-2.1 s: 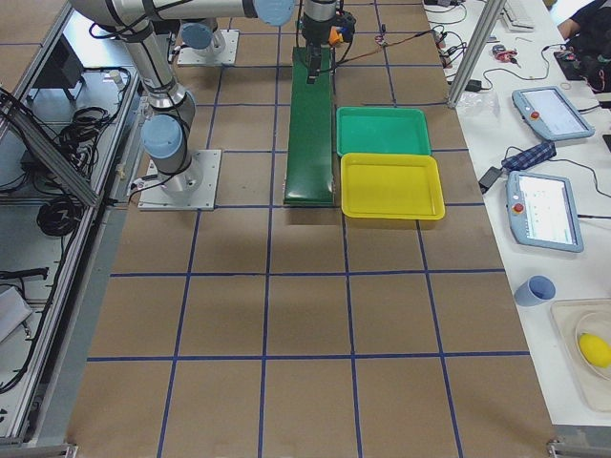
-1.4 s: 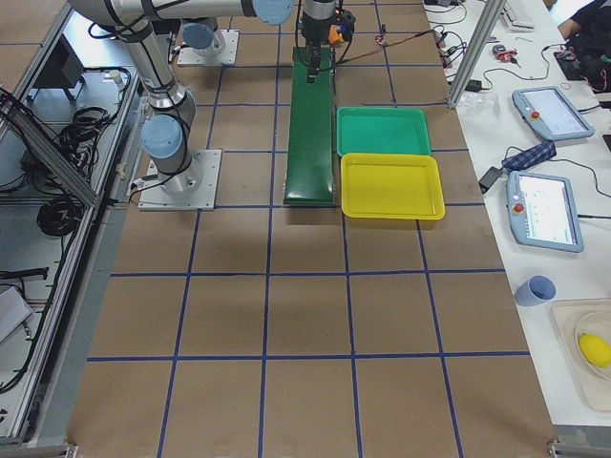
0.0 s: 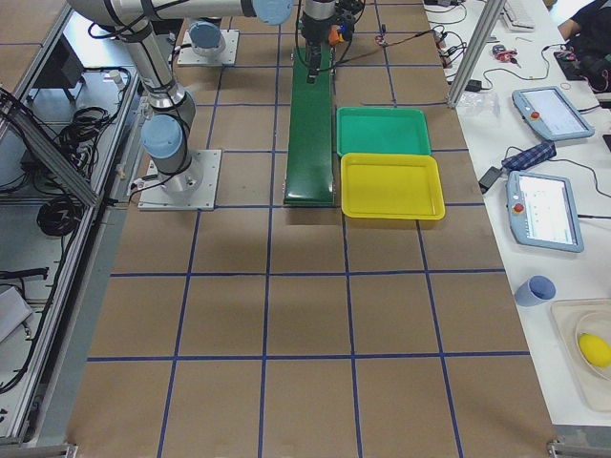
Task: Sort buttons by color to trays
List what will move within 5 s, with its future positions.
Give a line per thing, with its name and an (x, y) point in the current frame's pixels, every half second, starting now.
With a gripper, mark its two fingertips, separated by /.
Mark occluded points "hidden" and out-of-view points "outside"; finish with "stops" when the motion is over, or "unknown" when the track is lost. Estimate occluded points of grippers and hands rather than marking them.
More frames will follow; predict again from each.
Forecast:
plain orange cylinder: (333, 35) (334, 35) (334, 34) hidden hidden hidden hidden (307, 55) (308, 58) (308, 61) (309, 65)
robot's left gripper: (339, 26)/(328, 34) (338, 31)/(327, 39) (334, 35)/(328, 39) (332, 27)/(324, 30) (321, 35)/(311, 36) (314, 49)/(303, 50) (312, 56)/(302, 58) (316, 54)/(299, 56) (322, 40)/(303, 45) (320, 19)/(305, 25) (328, 4)/(320, 12)

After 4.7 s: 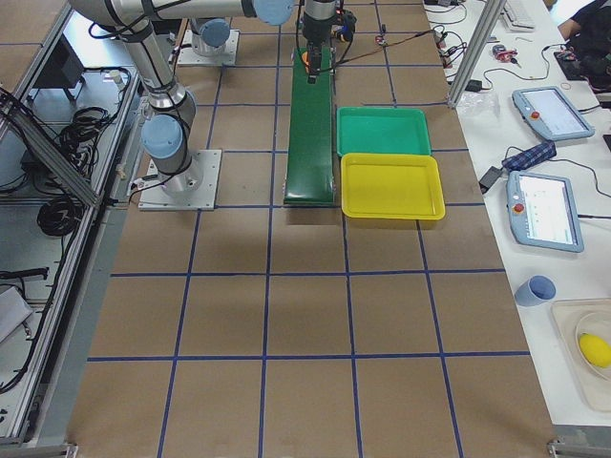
plain orange cylinder: (308, 63) (309, 66) (309, 70) (309, 73) (309, 76) (309, 79) (309, 83) (309, 86) (309, 90) (309, 93) (309, 96)
robot's left gripper: (320, 11)/(309, 17) (332, 6)/(327, 14) (336, 10)/(335, 19) (335, 15)/(333, 24) (333, 19)/(332, 24) (336, 13)/(333, 17) (325, 27)/(317, 29) (309, 43)/(299, 44) (312, 51)/(301, 52) (313, 54)/(299, 54) (323, 43)/(302, 44)

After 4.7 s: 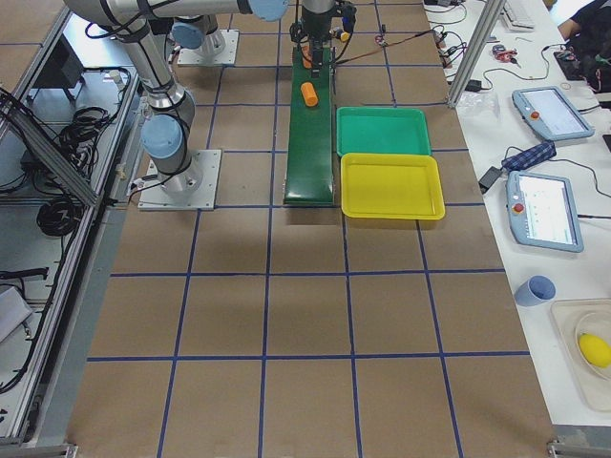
plain orange cylinder: (309, 94) (309, 98) (309, 101) (309, 105) (309, 108) (309, 112) (308, 115) (308, 119) (308, 124) (308, 128) (308, 132)
orange cylinder with white text: (309, 57) (310, 60) (311, 63) (311, 66) (311, 69) (311, 72) (311, 75) (311, 78) (311, 82) (311, 85) (311, 89)
yellow push button: (339, 36) (339, 36) (339, 36) (339, 36) (339, 36) (339, 36) (340, 35) hidden hidden hidden (307, 60)
robot's left gripper: (317, 52)/(299, 52) (324, 36)/(304, 39) (340, 17)/(324, 22) (345, 15)/(333, 21) (342, 26)/(332, 32) (343, 31)/(335, 37) (342, 36)/(338, 39) (337, 29)/(336, 33) (317, 38)/(318, 43) (306, 51)/(308, 57) (308, 46)/(311, 58)

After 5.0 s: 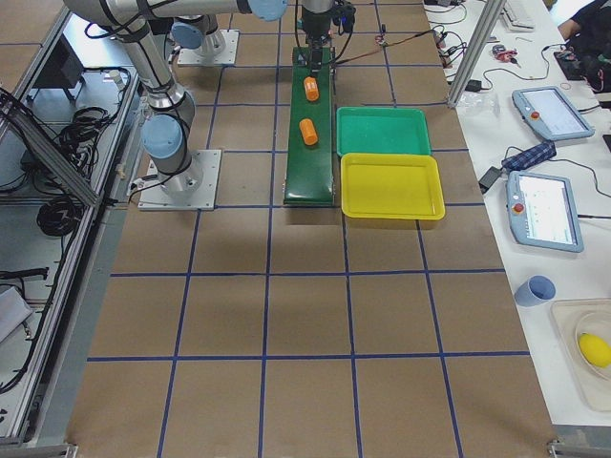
plain orange cylinder: (308, 132) (308, 136) (308, 141) (307, 145) (307, 150) (307, 155) (307, 160) (307, 164) (307, 169) (307, 174) (306, 178)
orange cylinder with white text: (311, 89) (311, 93) (311, 96) (311, 100) (311, 104) (310, 108) (310, 112) (310, 116) (310, 120) (310, 124) (310, 128)
yellow push button: (307, 60) (307, 64) (307, 68) (307, 71) (307, 74) (307, 77) (307, 81) (307, 85) (307, 89) (307, 92) (306, 95)
robot's left gripper: (308, 46)/(311, 58) (322, 18)/(326, 28) (330, 17)/(336, 27) (324, 29)/(333, 39) (318, 36)/(328, 46) (316, 36)/(326, 47) (317, 37)/(326, 49) (319, 36)/(327, 48) (324, 38)/(328, 43) (326, 35)/(328, 39) (314, 46)/(314, 51)
robot's right gripper: (312, 57)/(314, 77) (311, 57)/(313, 77) (309, 57)/(310, 77) (307, 59)/(309, 78) (307, 59)/(308, 79) (307, 60)/(308, 80) (306, 61)/(307, 81) (307, 71)/(308, 90) (308, 83)/(308, 103) (311, 81)/(311, 99) (311, 80)/(312, 97)

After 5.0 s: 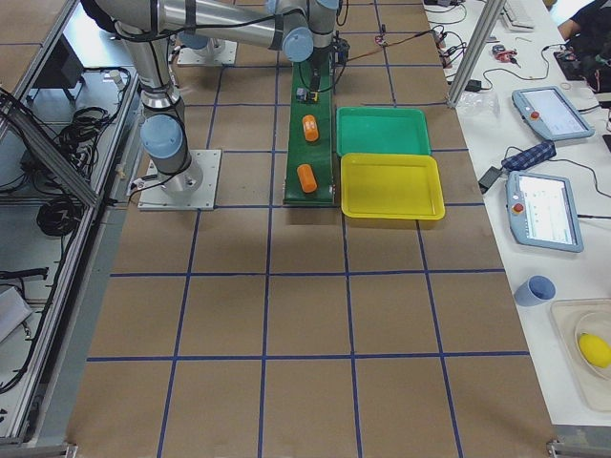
plain orange cylinder: (306, 178) (306, 183) (306, 188) (308, 198) (315, 226) (321, 239) stops
orange cylinder with white text: (310, 128) (310, 132) (310, 136) (310, 140) (310, 144) (310, 148) (310, 153) (310, 158) (310, 163) (309, 167) (309, 172)
yellow push button: (306, 95) (306, 99) (306, 103) (307, 106) (308, 107) (316, 103) (337, 108) (362, 127) (369, 148) (377, 169) (378, 175)
robot's left gripper: (314, 46)/(314, 50) (304, 58)/(303, 63) (308, 54)/(307, 62) (314, 21)/(315, 32) (316, 13)/(316, 20) (321, 17)/(318, 25) (324, 22)/(319, 29) (315, 31)/(309, 37) (313, 29)/(307, 36) stops
robot's right gripper: (311, 80)/(312, 97) (309, 83)/(308, 100) (311, 87)/(309, 104) (310, 93)/(308, 108) (306, 103)/(305, 114) (310, 102)/(309, 109) (336, 105)/(334, 112) (366, 131)/(365, 139) (378, 159)/(379, 167) (379, 170)/(379, 178) (380, 166)/(381, 180)

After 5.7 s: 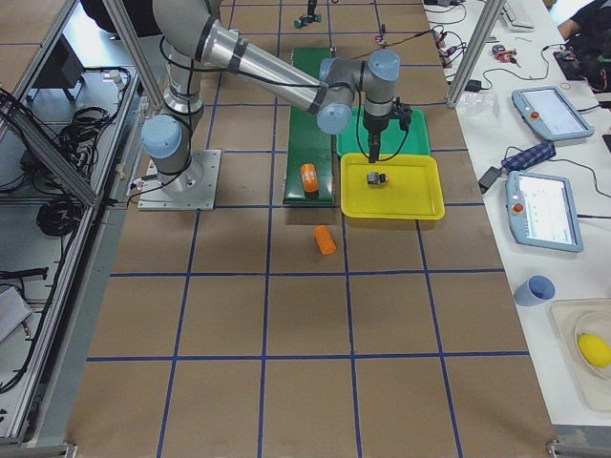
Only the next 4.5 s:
orange cylinder with white text: (309, 177) (309, 182) (309, 187) (313, 195) (320, 204) (327, 214) (331, 219) stops
yellow push button: hidden hidden (303, 99) (303, 101) (303, 106) (303, 110) (303, 114) (303, 118) (303, 122) (315, 116)
robot's left gripper: (311, 21)/(310, 26) (302, 39)/(303, 44) (298, 53)/(299, 58) (303, 57)/(304, 63) (312, 41)/(314, 52) (312, 15)/(317, 25) (305, 8)/(313, 16) (305, 16)/(315, 24) (299, 15)/(308, 24) (300, 21)/(306, 29)
robot's right gripper: (371, 141)/(372, 161) (341, 119)/(341, 139) (322, 118)/(322, 137) (315, 118)/(315, 137) (311, 111)/(310, 130) (308, 102)/(308, 121) (306, 100)/(307, 119) (302, 106)/(302, 124) (299, 117)/(300, 127) (311, 115)/(312, 123)

